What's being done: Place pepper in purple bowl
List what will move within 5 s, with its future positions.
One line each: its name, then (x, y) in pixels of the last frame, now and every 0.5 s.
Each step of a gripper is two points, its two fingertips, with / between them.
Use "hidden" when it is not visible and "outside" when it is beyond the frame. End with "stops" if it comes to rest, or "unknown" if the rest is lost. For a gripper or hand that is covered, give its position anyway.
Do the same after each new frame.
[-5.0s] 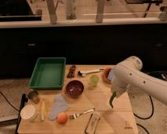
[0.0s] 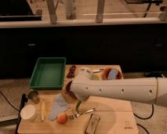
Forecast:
green chili pepper: (79, 105) (79, 100) (77, 95) (76, 92) (74, 90) (73, 89) (72, 89) (73, 90) stops
robot's right gripper: (82, 101)/(81, 100) (82, 96)/(81, 95) (80, 92)/(79, 91) (78, 88)/(77, 87) (76, 85)/(75, 85) (74, 85)/(73, 84) (78, 88)/(67, 82) (80, 90)/(65, 80) (80, 90)/(66, 81) (81, 90)/(66, 81) (82, 89)/(67, 80)

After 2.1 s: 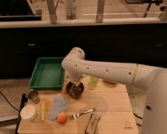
robot's right gripper: (75, 85)/(74, 84) (75, 86)/(71, 83) (78, 89)/(66, 81) (80, 90)/(65, 81) (80, 90)/(66, 81) stops

